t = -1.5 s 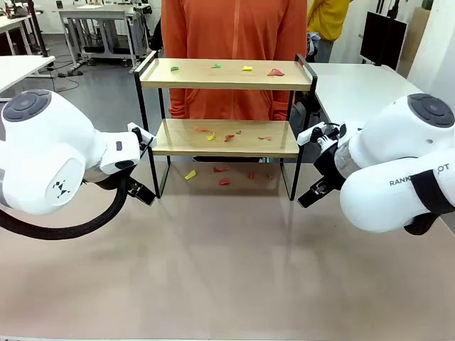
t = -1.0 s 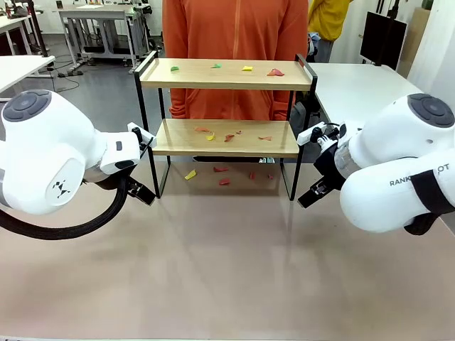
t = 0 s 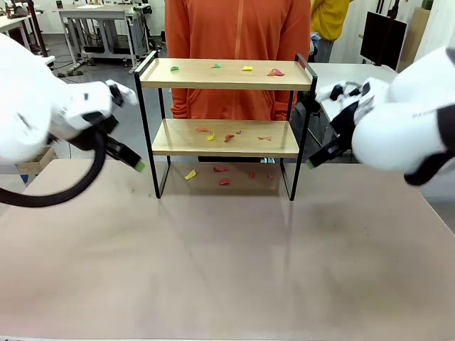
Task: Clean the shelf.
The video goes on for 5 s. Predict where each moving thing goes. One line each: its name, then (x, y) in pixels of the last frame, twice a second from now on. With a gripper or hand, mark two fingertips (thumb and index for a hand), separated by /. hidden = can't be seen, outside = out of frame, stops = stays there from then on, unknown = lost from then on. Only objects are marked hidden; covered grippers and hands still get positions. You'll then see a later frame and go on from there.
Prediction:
robot's left gripper: (143, 169)/(121, 156) (97, 164)/(98, 150) (94, 170)/(98, 154) (91, 168)/(95, 154) (88, 151)/(97, 137) (83, 145)/(92, 126) (83, 138)/(92, 120) (71, 130)/(82, 112) (67, 129)/(79, 112) stops
robot's right gripper: (335, 151)/(311, 163) (371, 121)/(359, 136) (372, 125)/(362, 142) (375, 124)/(366, 139) (383, 122)/(381, 133) (384, 119)/(383, 130) (388, 112)/(388, 124) (394, 103)/(395, 114) (398, 99)/(399, 110) stops

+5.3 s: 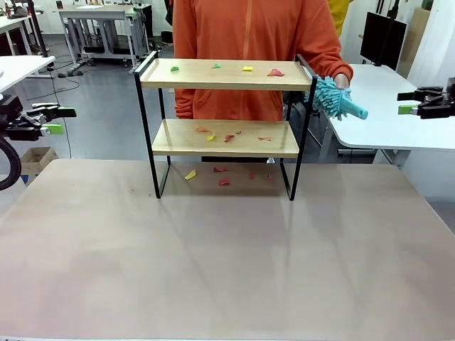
human hand on the right: (341, 90)/(337, 99) (340, 92)/(335, 101) (338, 93)/(334, 102) (336, 94)/(332, 104) (335, 94)/(331, 103) stops
robot's right gripper: (398, 100)/(399, 110) (398, 100)/(399, 110) (398, 100)/(400, 110) (424, 69)/(417, 80) (400, 92)/(377, 100) (403, 92)/(379, 100) (395, 89)/(367, 98) (379, 111)/(349, 116) (369, 121)/(340, 125) (355, 123)/(348, 124) (351, 125)/(351, 125)

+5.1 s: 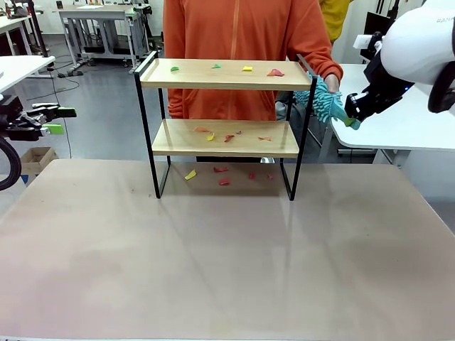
turquoise microfiber duster: (325, 102) (320, 102) (318, 106) (316, 111) (328, 105) (348, 120) (374, 148) (372, 191) (336, 236) (316, 236) (314, 236)
robot's right gripper: (352, 125)/(349, 125) (353, 124)/(349, 125) (354, 124)/(350, 124) (353, 125)/(349, 125) (358, 123)/(353, 123) (422, 116)/(417, 116) outside outside (443, 203)/(447, 207) (409, 193)/(413, 196) (411, 196)/(414, 199)

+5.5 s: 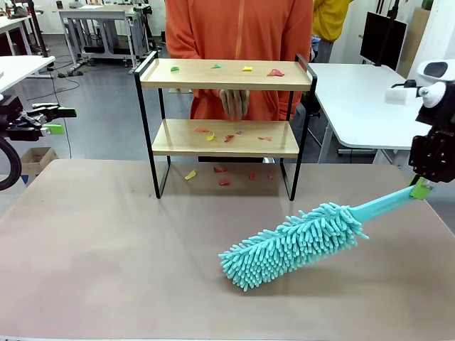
turquoise microfiber duster: (316, 239) (316, 239) (316, 239) (309, 225) (291, 190) (274, 155) (260, 138) (230, 122) (212, 115) (203, 114) (201, 119)
robot's right gripper: (411, 196)/(415, 199) (411, 196)/(415, 199) (411, 196)/(415, 199) (401, 185)/(404, 187) (361, 145)/(360, 146) (343, 131)/(339, 132) (336, 133)/(332, 133) (287, 119)/(281, 119) (244, 121)/(237, 121) (227, 118)/(219, 118) (224, 122)/(217, 122)

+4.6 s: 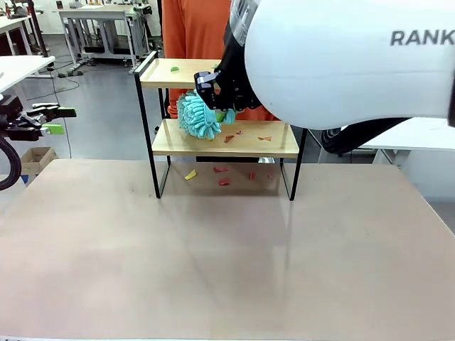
turquoise microfiber duster: (203, 114) (201, 120) (192, 120) (182, 120) (176, 126) (175, 133) (175, 136) (182, 136) (206, 137) (238, 137) (274, 138)
robot's right gripper: (227, 119)/(220, 119) (220, 123)/(212, 123) (196, 114)/(188, 114) (180, 120)/(172, 120) (169, 129)/(162, 128) (167, 152)/(161, 151) (161, 164)/(154, 164) (168, 165)/(162, 164) (196, 162)/(191, 161) (240, 170)/(234, 169) (282, 172)/(276, 172)

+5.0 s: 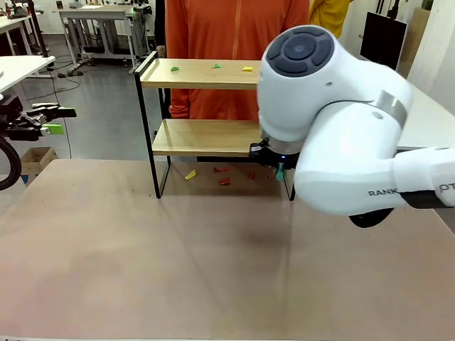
turquoise microfiber duster: (274, 138) (284, 135) (286, 122) (262, 117) (235, 114) (233, 131) (269, 182) (290, 206) stops
robot's right gripper: (282, 172)/(276, 172) (290, 169)/(284, 168) (290, 151)/(285, 149) (293, 137)/(287, 135) (274, 129)/(269, 127) (298, 137)/(294, 136) (353, 175)/(351, 175) (379, 195)/(377, 195) stops

